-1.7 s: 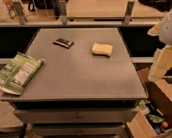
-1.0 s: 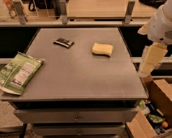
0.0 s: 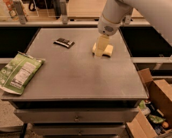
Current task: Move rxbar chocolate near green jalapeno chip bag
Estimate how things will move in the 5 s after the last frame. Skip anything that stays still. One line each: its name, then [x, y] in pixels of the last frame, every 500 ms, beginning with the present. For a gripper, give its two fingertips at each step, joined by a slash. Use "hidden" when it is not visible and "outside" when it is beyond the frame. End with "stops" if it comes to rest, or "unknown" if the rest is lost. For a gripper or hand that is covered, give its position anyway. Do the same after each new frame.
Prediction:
robot gripper with yellow fingers: [97, 58]/[99, 31] [86, 53]/[90, 30] [81, 52]/[86, 30] [79, 52]/[84, 31] [75, 55]/[80, 34] [72, 54]/[77, 33] [69, 53]/[75, 33] [66, 53]/[73, 33] [64, 52]/[71, 32] [62, 51]/[69, 31] [61, 52]/[68, 32]

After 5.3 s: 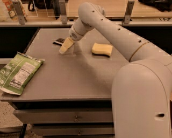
dark rxbar chocolate bar: [63, 43] [63, 43] [63, 43] [63, 43] [62, 44] [61, 44] [60, 44] [59, 44] [56, 43] [54, 43] [56, 43]
robot gripper with yellow fingers: [61, 53]/[68, 33] [61, 54]/[68, 36] [61, 53]/[67, 38] [61, 51]/[66, 40] [62, 50]/[64, 43] [62, 49]/[63, 44] [62, 49]/[63, 44] [61, 48]/[62, 43] [58, 46]/[59, 42] [57, 46]/[58, 41] [60, 47]/[60, 42]

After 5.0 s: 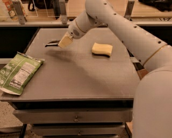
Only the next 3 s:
dark rxbar chocolate bar: [56, 43] [57, 49] [57, 53] [55, 54] [52, 57] [48, 60] [47, 66]
robot gripper with yellow fingers: [60, 47]/[60, 42] [61, 53]/[62, 47] [61, 56]/[61, 50] [60, 57]/[60, 51] [57, 60]/[57, 53] [55, 62]/[54, 55] [53, 66]/[51, 54]

